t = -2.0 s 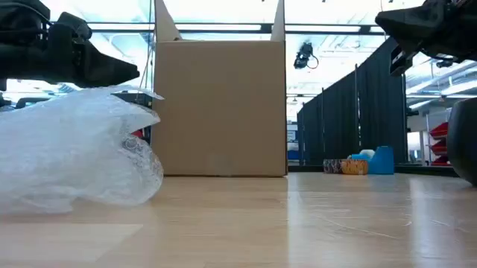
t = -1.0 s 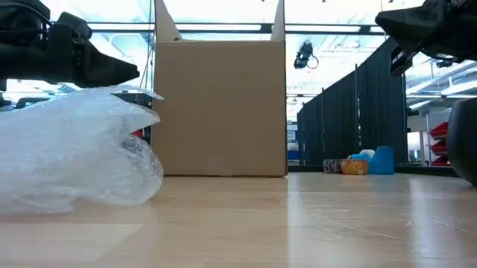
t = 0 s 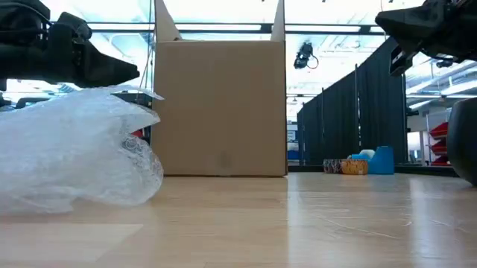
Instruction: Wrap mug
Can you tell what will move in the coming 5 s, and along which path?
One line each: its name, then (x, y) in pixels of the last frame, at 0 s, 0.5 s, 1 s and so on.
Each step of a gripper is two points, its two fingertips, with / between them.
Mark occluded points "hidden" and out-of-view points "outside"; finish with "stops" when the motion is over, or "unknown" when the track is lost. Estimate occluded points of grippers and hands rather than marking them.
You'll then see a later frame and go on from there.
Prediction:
left gripper: (139, 74)/(136, 68) (128, 23)/(136, 40) outside outside outside outside outside outside outside outside outside

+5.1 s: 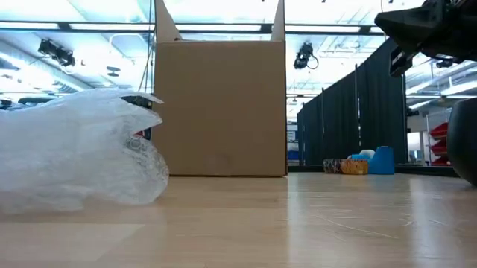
bubble wrap sheet: (66, 134) (65, 135) (63, 135) (87, 115) (142, 97) (198, 78) (212, 98) (237, 126) (231, 172) (231, 181) (231, 179)
bubble wrap pile: (79, 153) (78, 153) (77, 154) (114, 156) (144, 159) (175, 162) (164, 164) stops
left gripper: outside outside outside outside outside outside (230, 48)/(240, 46) (206, 48)/(219, 46) (188, 69)/(194, 66) (187, 131)/(194, 126) (154, 153)/(163, 147)
right gripper: (375, 19)/(377, 24) (375, 19)/(377, 24) (375, 19)/(377, 24) (378, 16)/(381, 22) (386, 9)/(390, 15) (394, 2)/(399, 7) (363, 5)/(371, 12) (288, 43)/(297, 47) (293, 153)/(296, 153) (297, 149)/(291, 143) (296, 101)/(291, 97)

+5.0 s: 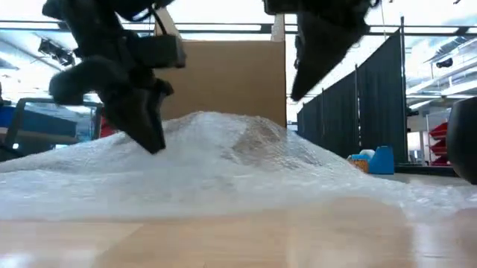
bubble wrap sheet: (231, 179) (231, 182) (231, 182) (231, 182) (231, 182) (231, 182) (231, 183) (231, 185) (231, 188) (231, 191) (231, 193)
black mug: (473, 142) (473, 142) (473, 142) (473, 142) (472, 142) (471, 142) (470, 138) (450, 119) (370, 101) (402, 121) (412, 104)
left gripper: (154, 153)/(163, 147) (136, 87)/(142, 83) (129, 76)/(135, 72) (145, 101)/(152, 97) (155, 127)/(164, 123) (142, 156)/(156, 152) (139, 180)/(157, 176) (173, 175)/(188, 170) (173, 139)/(183, 134) (145, 135)/(157, 129) (139, 175)/(152, 166)
right gripper: (296, 101)/(291, 97) (406, 60)/(402, 57) outside outside outside outside (476, 115)/(476, 108) (456, 93)/(456, 84) (382, 70)/(378, 58) (430, 103)/(420, 89) (452, 84)/(438, 71)

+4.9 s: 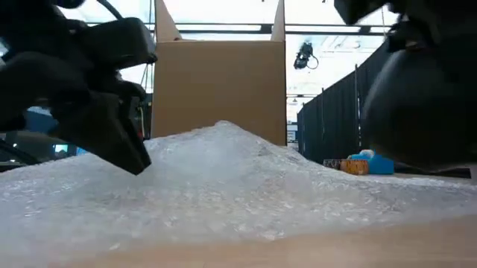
bubble wrap sheet: (231, 194) (231, 189) (233, 188) (241, 193) (242, 194) (235, 188) (235, 188) (235, 192) (235, 195) (237, 199) (237, 199)
bubble wrap pile: (160, 164) (160, 164) (162, 165) (177, 165) (186, 165) stops
black mug: (432, 106) (333, 98) (285, 114) (333, 119) (341, 124) (320, 127) (312, 127) (314, 129) (317, 128) (311, 127) (304, 130)
left gripper: (136, 174)/(149, 165) (152, 176)/(163, 167) (135, 176)/(147, 168) (144, 171)/(153, 164) (192, 158)/(197, 154) (230, 109)/(235, 100) (234, 106)/(241, 95) (244, 139)/(250, 133) (249, 158)/(255, 151) (242, 156)/(248, 149) (219, 122)/(225, 117)
right gripper: (473, 86)/(458, 73) (368, 78)/(357, 66) (319, 105)/(308, 91) (378, 106)/(363, 91) (397, 113)/(380, 97) (376, 125)/(361, 106) (359, 125)/(347, 107) (356, 119)/(343, 102) (330, 97)/(313, 81) (289, 87)/(276, 80) (298, 104)/(290, 91)

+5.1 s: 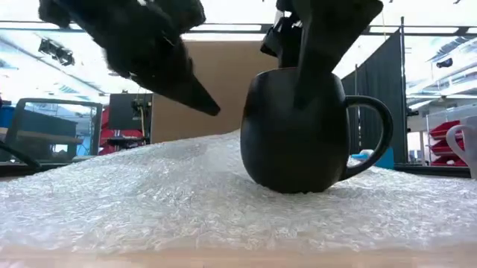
bubble wrap sheet: (237, 199) (237, 199) (223, 202) (211, 201) (209, 202) (209, 203) stops
bubble wrap pile: (183, 165) (183, 165) (156, 168) (116, 166) (91, 162) (73, 156) (69, 149) stops
black mug: (303, 131) (303, 131) (290, 129) (257, 131) (254, 130) (260, 128) (260, 123) (246, 113) (240, 116) (235, 118) (235, 121)
cardboard box: (220, 106) (220, 106) (219, 106) (217, 105) (209, 102) (200, 99) (195, 98) stops
left gripper: (214, 115)/(220, 110) (246, 133)/(249, 129) (219, 163)/(224, 159) (188, 164)/(195, 159) (145, 165)/(154, 160) (104, 164)/(115, 160) (92, 140)/(102, 137) (115, 93)/(122, 88) (108, 109)/(119, 105) (100, 126)/(115, 122) (95, 143)/(113, 139)
right gripper: (300, 107)/(293, 93) (304, 106)/(295, 92) (311, 105)/(299, 91) (270, 107)/(264, 93) (271, 118)/(264, 102) (283, 127)/(274, 110) (286, 122)/(277, 104) (273, 108)/(266, 91) (267, 106)/(261, 89) (262, 104)/(255, 88) (262, 103)/(256, 86)

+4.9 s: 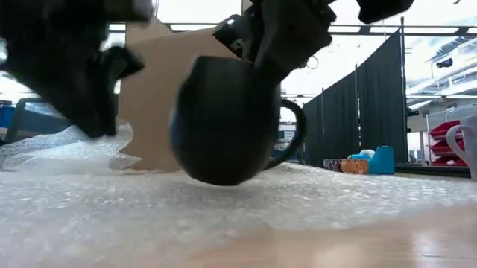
bubble wrap sheet: (209, 207) (214, 201) (219, 195) (232, 205) (237, 208) (238, 209) (238, 210) (238, 210) (238, 210) (239, 209) (242, 205)
black mug: (231, 121) (251, 122) (270, 123) (253, 100) (259, 119) (254, 127) (250, 128) stops
left gripper: (95, 138)/(113, 136) (97, 159)/(115, 155) (100, 180)/(117, 175) (97, 185)/(114, 177) (88, 169)/(105, 162) (100, 113)/(119, 110) (106, 88)/(126, 87) (113, 85)/(133, 84) (121, 73)/(141, 72) (136, 54)/(156, 55) (147, 54)/(165, 54)
right gripper: (257, 103)/(251, 86) (282, 103)/(273, 87) (307, 104)/(295, 88) (287, 76)/(278, 60) (286, 95)/(279, 79) (267, 83)/(259, 72) (269, 49)/(264, 41) (343, 73)/(333, 69) (398, 122)/(389, 119) (404, 169)/(396, 168) (395, 175)/(384, 173)

